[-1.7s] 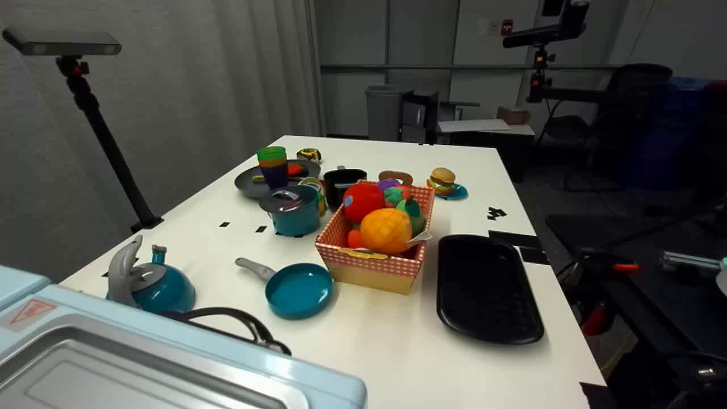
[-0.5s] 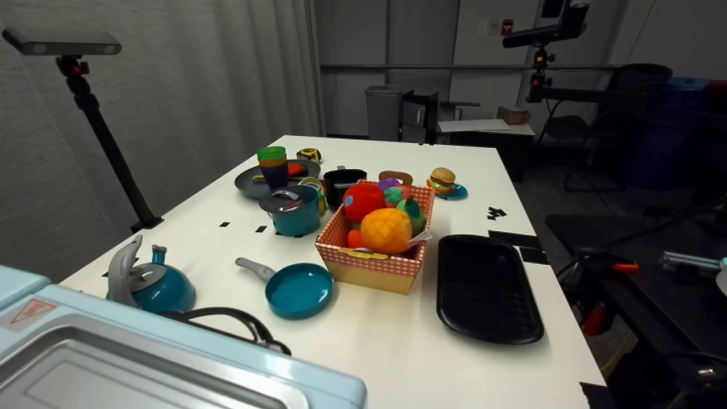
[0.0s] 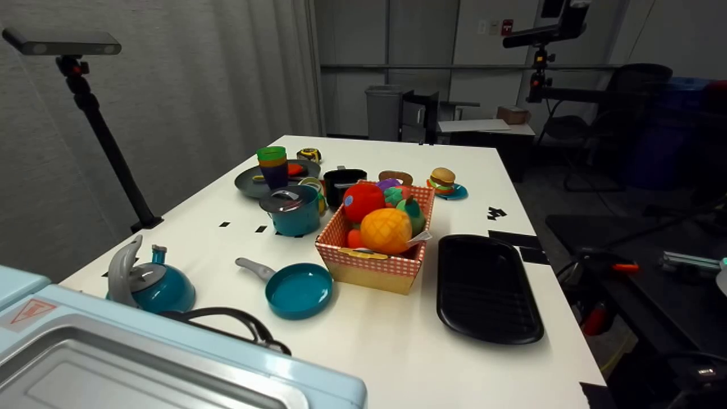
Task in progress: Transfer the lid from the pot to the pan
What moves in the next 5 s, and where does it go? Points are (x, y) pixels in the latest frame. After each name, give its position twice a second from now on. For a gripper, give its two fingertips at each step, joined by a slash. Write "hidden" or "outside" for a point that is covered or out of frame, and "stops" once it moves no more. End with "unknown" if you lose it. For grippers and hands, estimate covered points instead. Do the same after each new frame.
black robot gripper: (569, 34)/(550, 15) (569, 34)/(550, 15) (569, 34)/(550, 15) (569, 34)/(550, 15) (560, 38)/(543, 19) (495, 71)/(489, 51) (435, 100)/(439, 79) (411, 101)/(421, 81) (387, 103)/(403, 84) (355, 100)/(379, 83) (338, 98)/(366, 83)

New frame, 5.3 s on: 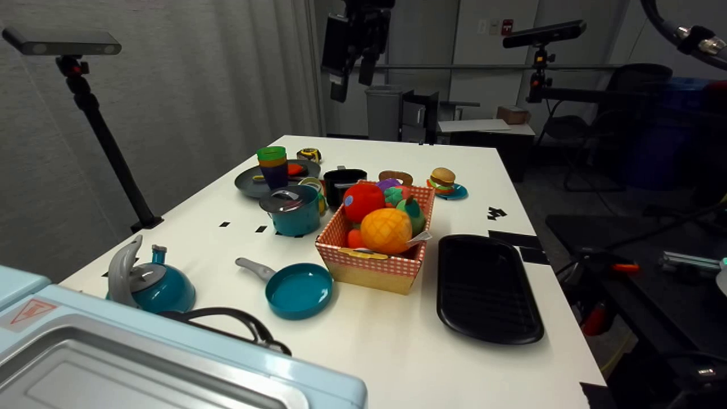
black robot gripper: (337, 100)/(365, 84) (329, 137)/(359, 114) (309, 162)/(341, 140) (297, 173)/(328, 150) (287, 187)/(316, 161) (278, 190)/(305, 163) (266, 195)/(295, 172) (256, 200)/(285, 179) (264, 203)/(284, 186) (269, 202)/(275, 196) (260, 200)/(266, 195)

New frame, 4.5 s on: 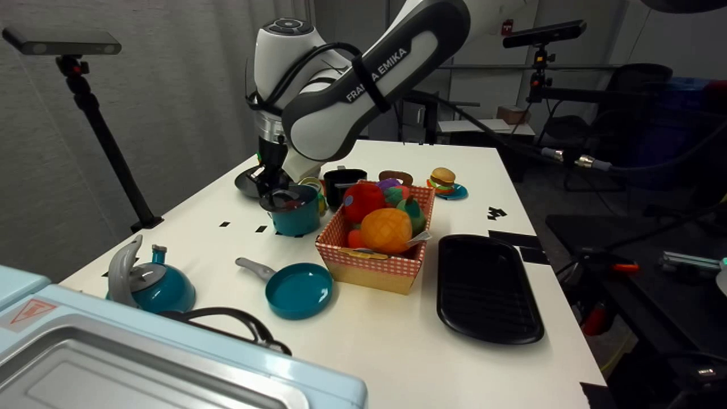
glass lid with gray handle: (287, 199) (276, 200) (264, 200) (257, 206) (271, 228) (284, 250) (293, 267) (290, 271) (289, 275) (290, 280) (294, 284)
black robot gripper: (269, 202)/(275, 197) (260, 200)/(266, 195) (251, 197)/(256, 193) (246, 200)/(251, 195) (258, 223)/(264, 218) (271, 247)/(276, 240) (279, 265)/(284, 258) (274, 270)/(279, 263) (273, 273)/(279, 266) (274, 277)/(279, 271) (277, 280)/(282, 273)

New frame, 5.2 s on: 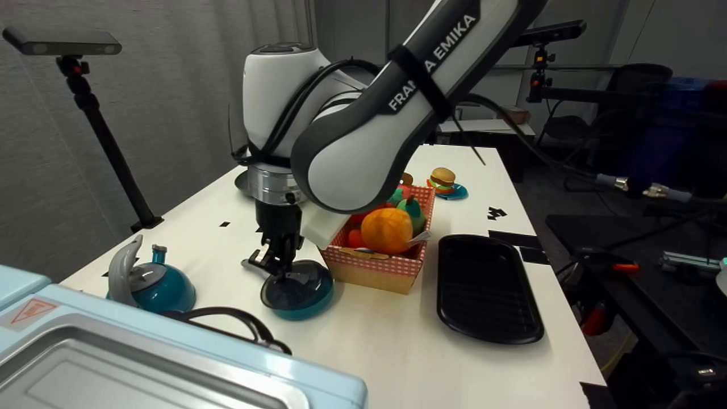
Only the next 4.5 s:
black robot gripper: (278, 281)/(284, 274) (278, 283)/(293, 263) (271, 262)/(295, 230) (268, 224)/(297, 190) (285, 192)/(315, 159) (303, 167)/(333, 136) (311, 160)/(340, 133) stops

